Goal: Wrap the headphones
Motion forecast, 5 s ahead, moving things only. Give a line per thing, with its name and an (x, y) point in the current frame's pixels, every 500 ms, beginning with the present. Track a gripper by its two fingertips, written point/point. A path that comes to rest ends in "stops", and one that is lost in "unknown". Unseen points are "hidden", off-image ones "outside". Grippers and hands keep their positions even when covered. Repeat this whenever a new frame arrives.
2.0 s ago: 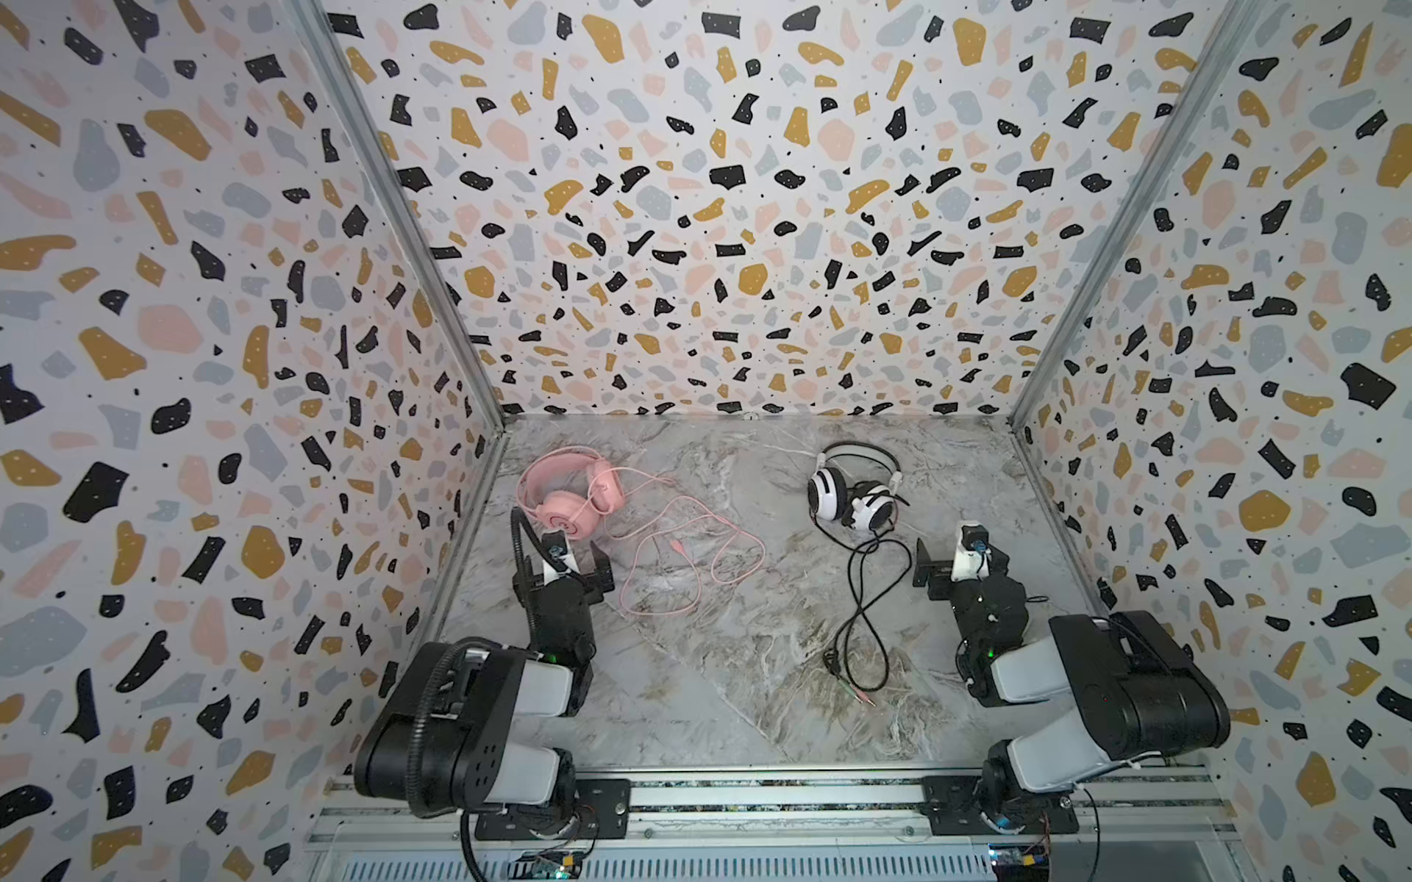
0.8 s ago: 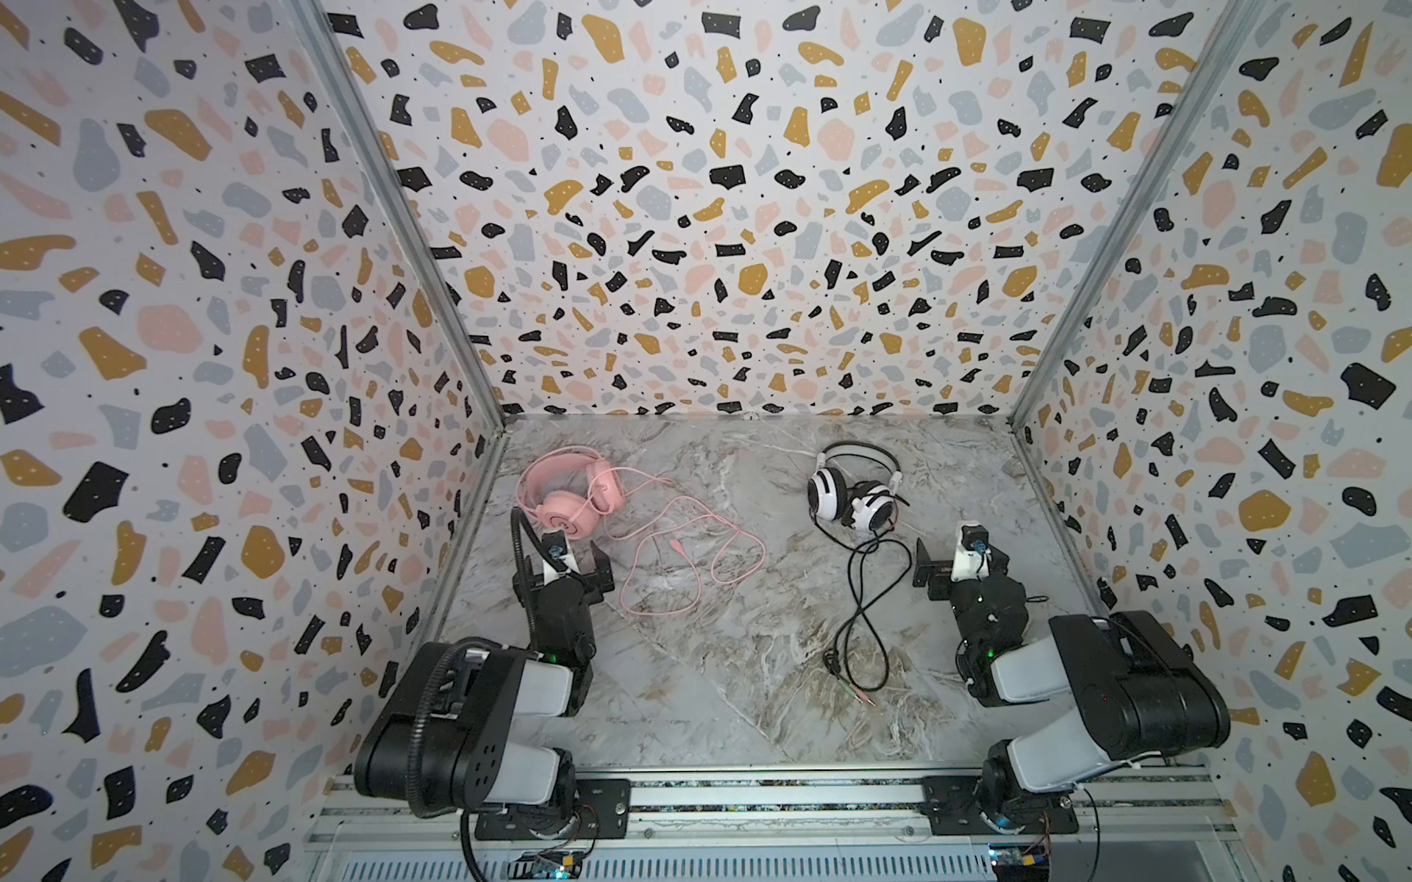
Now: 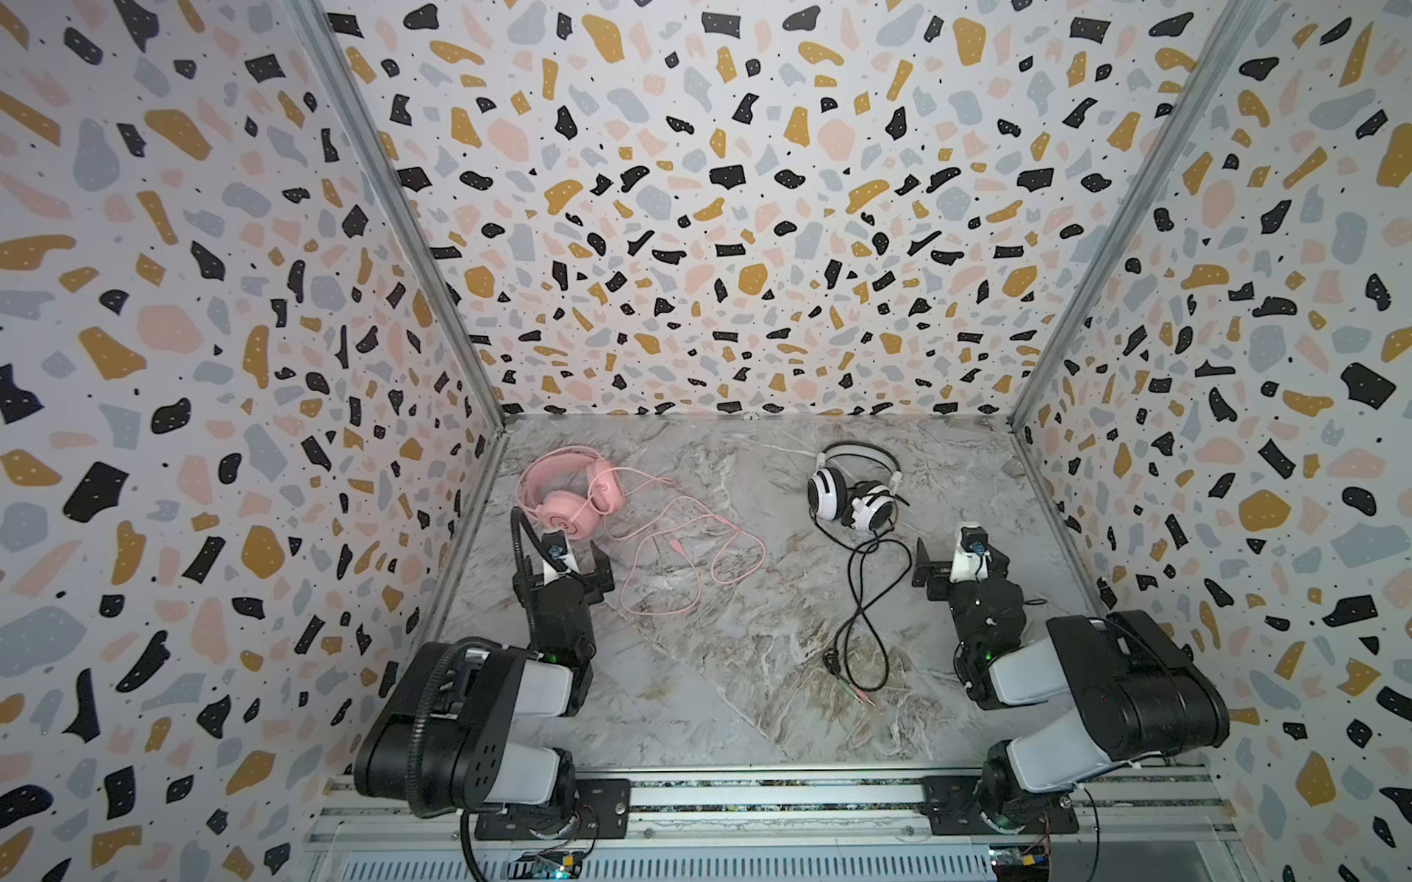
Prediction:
pink headphones with cable: (576, 494) (576, 494) (576, 494) (576, 494) (576, 494) (605, 507) (672, 561) (677, 589) (677, 589) (678, 588) (693, 583)
robot's left gripper: (531, 559)/(591, 546) (525, 550)/(586, 536) (499, 560)/(556, 530) (487, 490)/(539, 458) (516, 515)/(556, 482) (563, 531)/(585, 505) (624, 577)/(647, 554) (611, 589)/(634, 564) (614, 589)/(643, 561) (602, 583)/(642, 555) (592, 544)/(645, 526)
robot's right gripper: (921, 541)/(977, 540) (926, 531)/(986, 532) (886, 528)/(939, 525) (819, 577)/(868, 557) (821, 574)/(871, 554) (823, 572)/(873, 554) (815, 576)/(863, 555) (692, 533)/(727, 515) (688, 553)/(724, 542) (696, 557)/(712, 551) (703, 523)/(707, 519)

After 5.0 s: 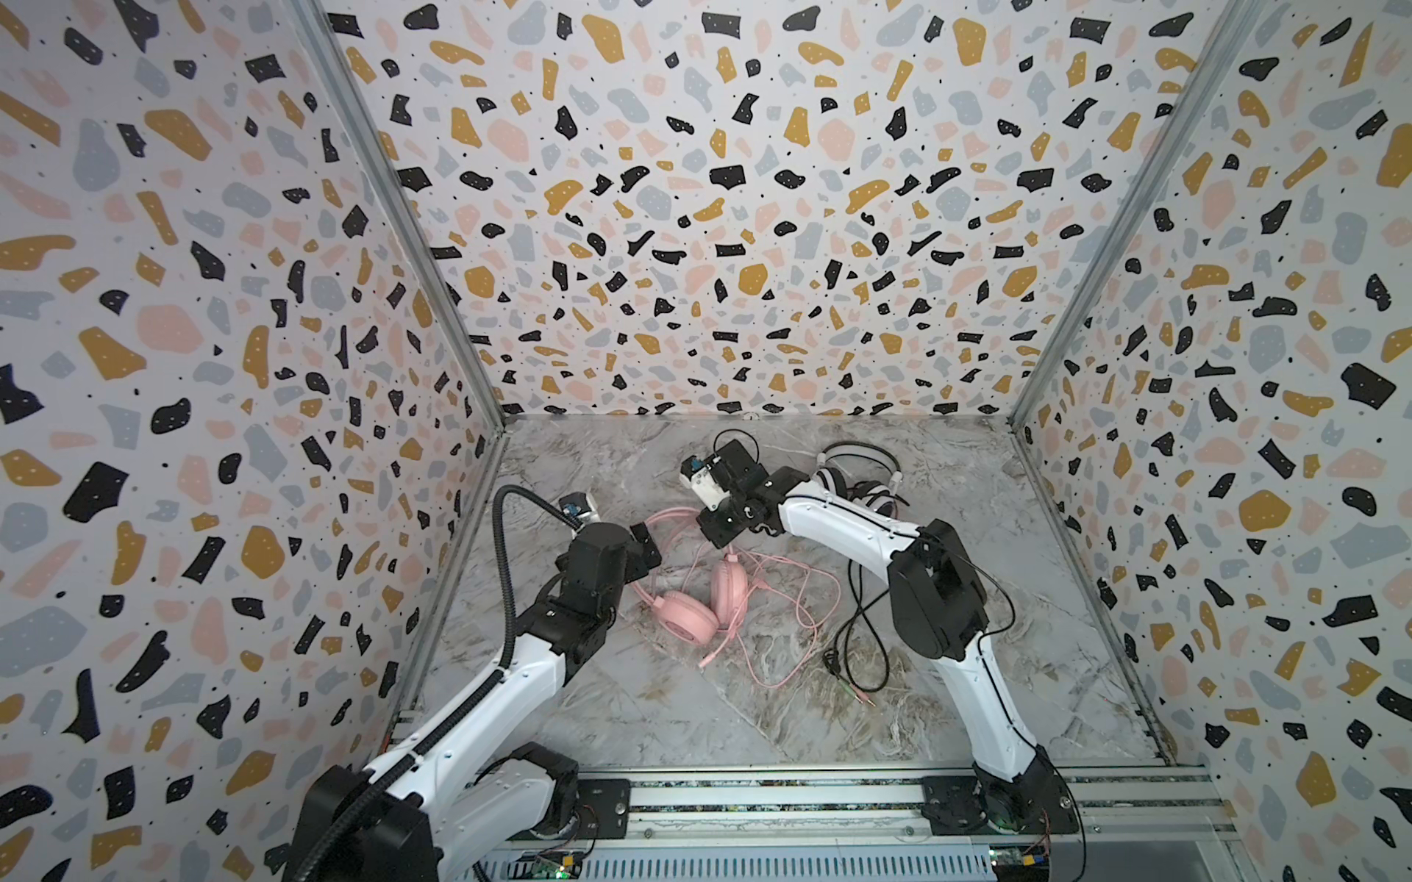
pink headphones with cable: (693, 584) (697, 571) (699, 582) (701, 586) (705, 591) (699, 578) (688, 554) (677, 505) (716, 531) stops
robot's left gripper: (591, 547)/(644, 527) (617, 527)/(675, 524) (614, 524)/(674, 529) (623, 542)/(680, 550) (633, 544)/(662, 548) (636, 546)/(646, 547) (624, 535)/(627, 535) (591, 480)/(595, 480) (637, 495)/(640, 496) stops
robot's right gripper: (703, 526)/(707, 523) (702, 502)/(706, 497) (702, 518)/(705, 513) (694, 523)/(698, 517) (687, 533)/(692, 525) (685, 530)/(698, 509) (766, 528)/(786, 511) (765, 542)/(787, 521) (742, 565)/(758, 546) (777, 526)/(779, 523) (789, 553)/(801, 540)

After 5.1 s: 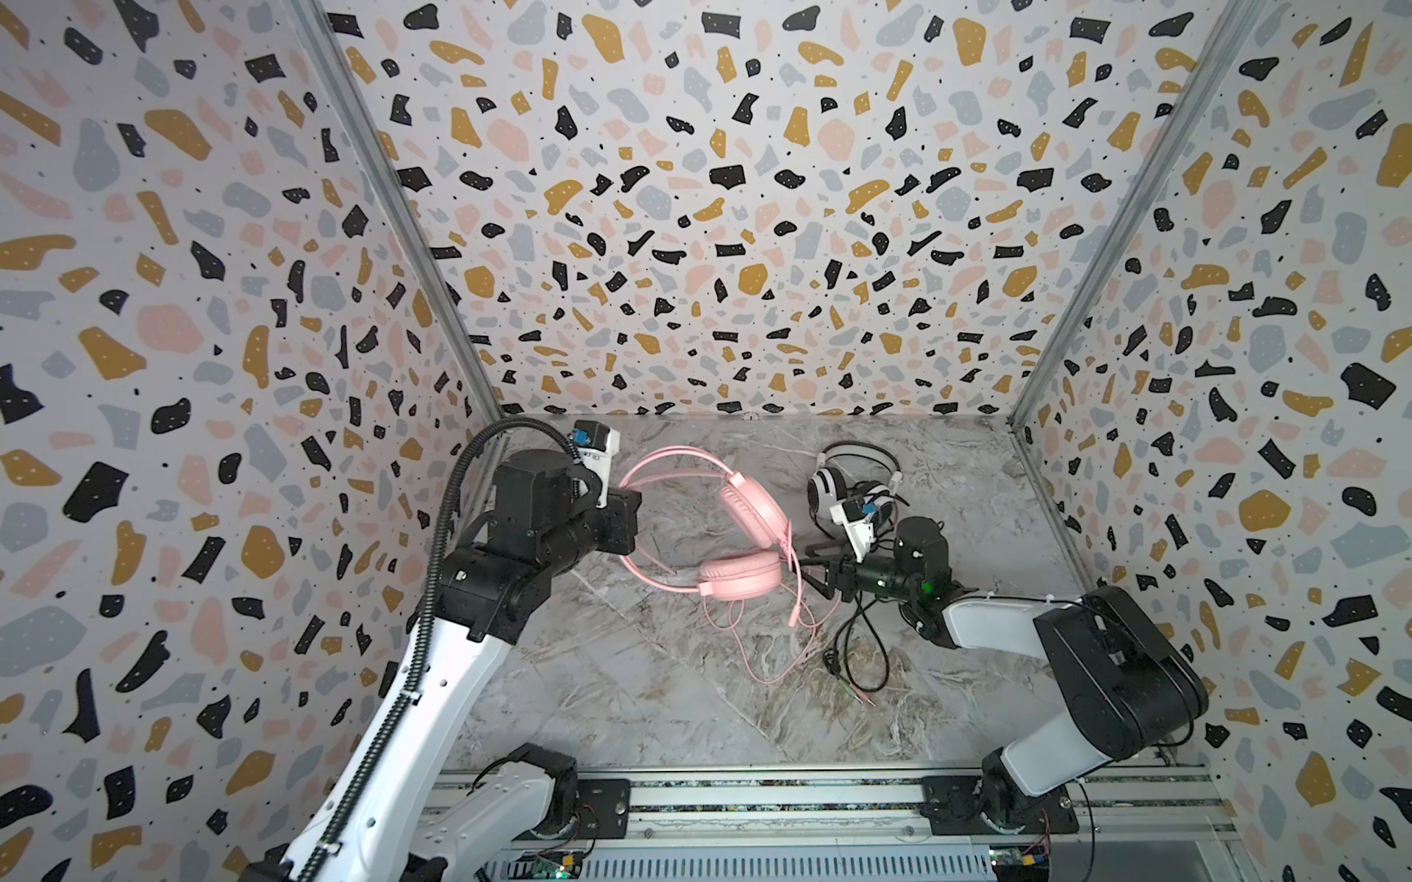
pink headphones with cable: (715, 529) (718, 532) (713, 536) (694, 512) (675, 489) (660, 466) (661, 450) (647, 448) (634, 445) (682, 478) (708, 491)
robot's left gripper: (637, 496)/(640, 497) (644, 499)/(647, 500) (633, 502)/(636, 503) (605, 507)/(609, 506) (572, 477)/(575, 476) (579, 471)/(581, 470) (582, 458)/(584, 457) (566, 463)/(568, 462) (536, 471)/(538, 469) (622, 486)/(624, 485) (632, 479)/(636, 479)
robot's right gripper: (791, 565)/(805, 551) (761, 551)/(773, 535) (791, 499)/(792, 498) (845, 504)/(846, 503) (834, 566)/(835, 564) (823, 586)/(825, 585) (788, 599)/(790, 598) (753, 614)/(755, 613) (731, 615)/(732, 613) (757, 539)/(758, 537) (810, 493)/(812, 490)

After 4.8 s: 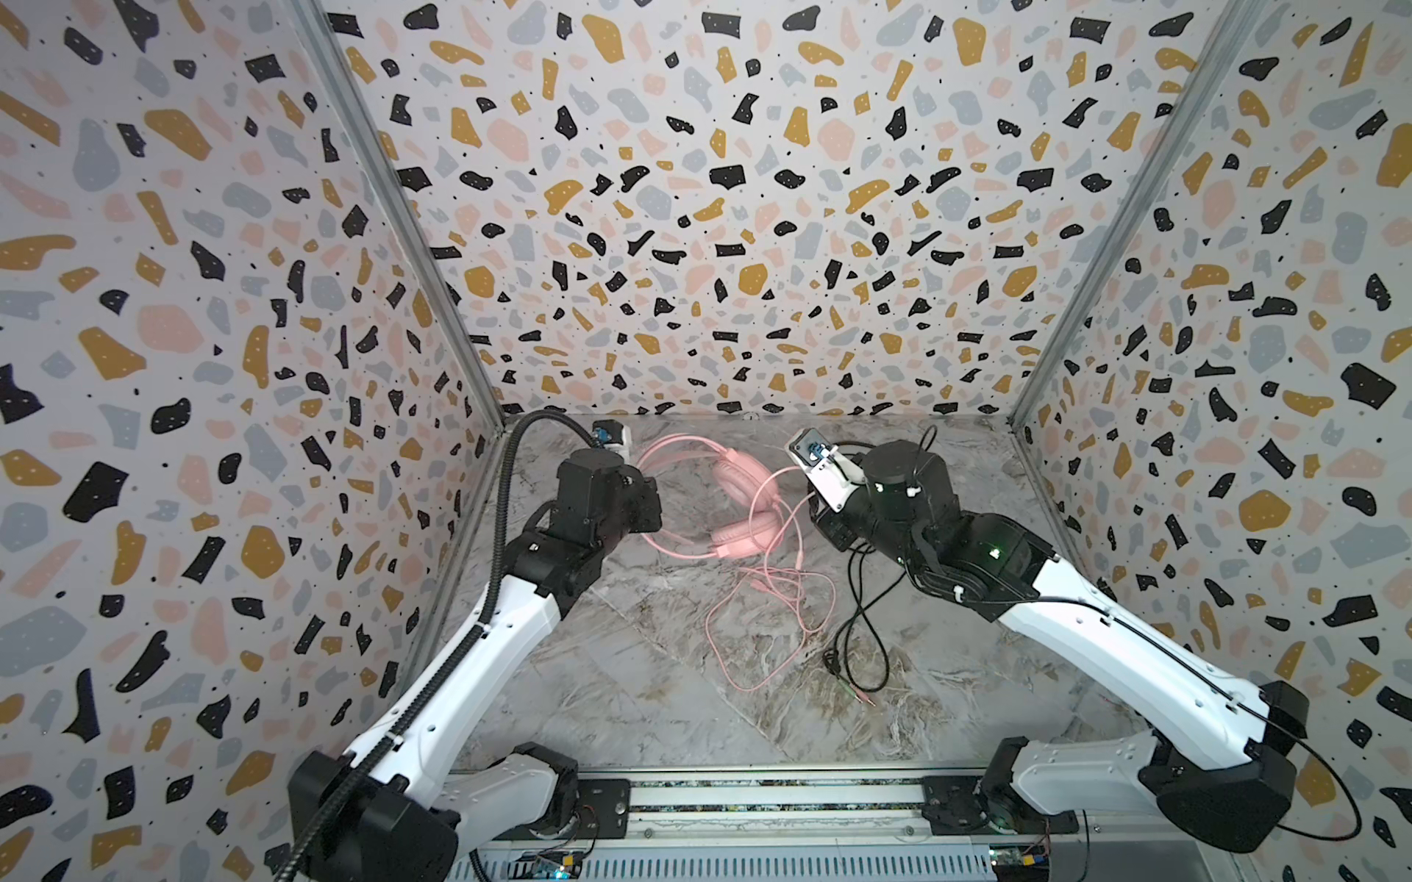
pink headphones with cable: (724, 505) (691, 474) (724, 486) (754, 512) (769, 531) (774, 539) (772, 512) (768, 483) (763, 452) (753, 431) (721, 409)
robot's left gripper: (645, 484)/(648, 484) (609, 461)/(613, 461) (642, 461)/(645, 462) (678, 470)/(681, 470) (704, 484)/(706, 485) (717, 486)/(719, 488) (706, 467)/(708, 467) (689, 442)/(691, 442) (687, 427)/(689, 426) (677, 414)/(679, 413) (647, 406)/(649, 405)
robot's right gripper: (806, 479)/(808, 477) (822, 517)/(824, 515) (836, 494)/(838, 492) (808, 463)/(810, 461) (796, 455)/(797, 453) (791, 480)/(805, 461) (810, 502)/(831, 474) (813, 541)/(836, 514) (758, 540)/(773, 511) (746, 549)/(747, 546) (746, 572)/(746, 570)

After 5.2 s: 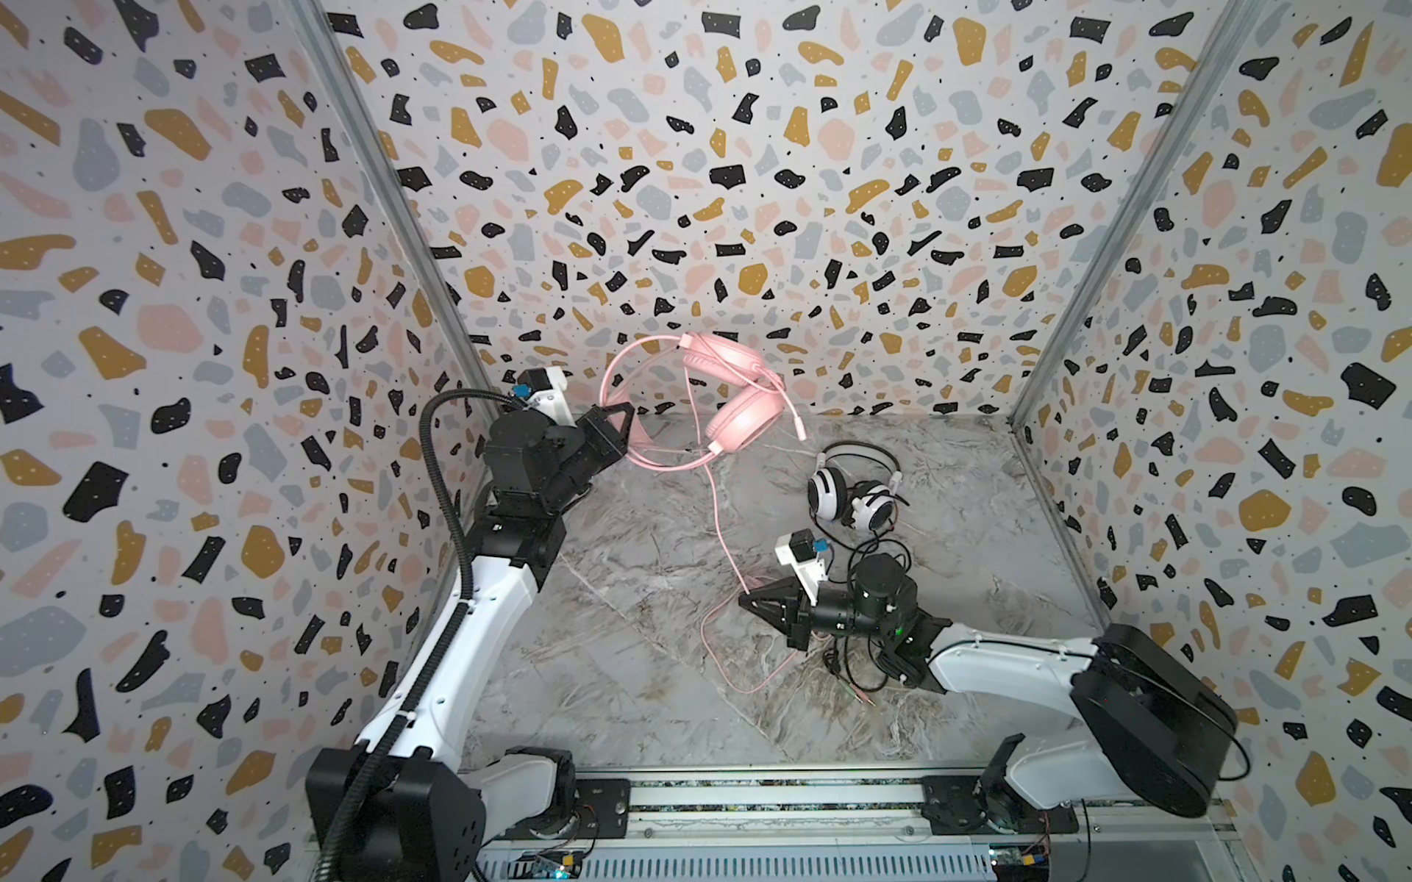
pink headphones with cable: (706, 399) (667, 418) (684, 465) (729, 528) (751, 559) (771, 574) (784, 545) (788, 514) (763, 455) (733, 390) (715, 384)
robot's left gripper: (627, 408)/(628, 407) (582, 437)/(584, 435) (604, 469)/(607, 468) (652, 499)/(655, 500) (688, 523)/(690, 524) (709, 520)/(711, 521) (712, 485)/(714, 486) (720, 467)/(722, 468) (682, 419)/(684, 419) (651, 380)/(652, 380) (628, 382)/(630, 381)
robot's right gripper: (740, 600)/(741, 598) (753, 597)/(755, 595) (780, 516)/(782, 514) (792, 485)/(795, 482) (788, 475)/(793, 470) (790, 508)/(803, 493) (772, 536)/(780, 514) (748, 554)/(750, 545) (748, 561)/(748, 556) (753, 576)/(753, 575) (755, 587)/(755, 586)

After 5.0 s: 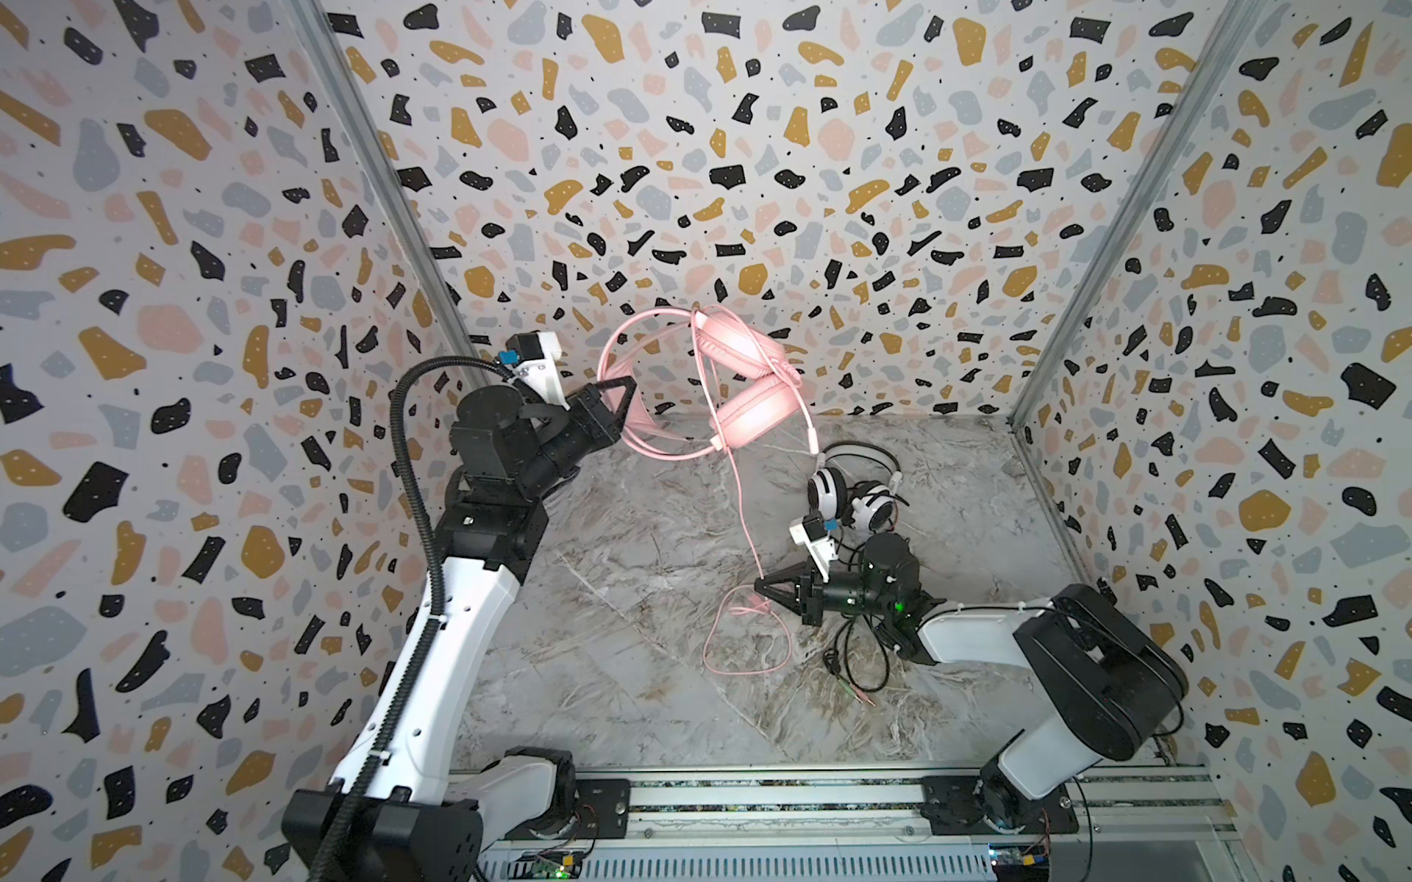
pink headphones with cable: (715, 384) (655, 404) (661, 470) (721, 524) (757, 567) (777, 579) (783, 579) (772, 546) (772, 521) (771, 503) (768, 481)
robot's left gripper: (628, 382)/(630, 381) (572, 427)/(574, 425) (575, 483)/(578, 481) (654, 499)/(657, 500) (701, 521)/(704, 523) (729, 532)/(732, 534) (729, 534)/(731, 535) (710, 505)/(711, 506) (702, 483)/(704, 483) (702, 478)/(704, 479) (675, 433)/(677, 433)
robot's right gripper: (755, 587)/(755, 586) (770, 614)/(771, 612) (786, 571)/(787, 569) (819, 507)/(821, 505) (818, 504)/(820, 502) (815, 500)/(817, 498) (837, 490)/(852, 479) (861, 492)/(888, 481) (828, 550)/(854, 536) (785, 519)/(799, 506) (791, 559)/(792, 558)

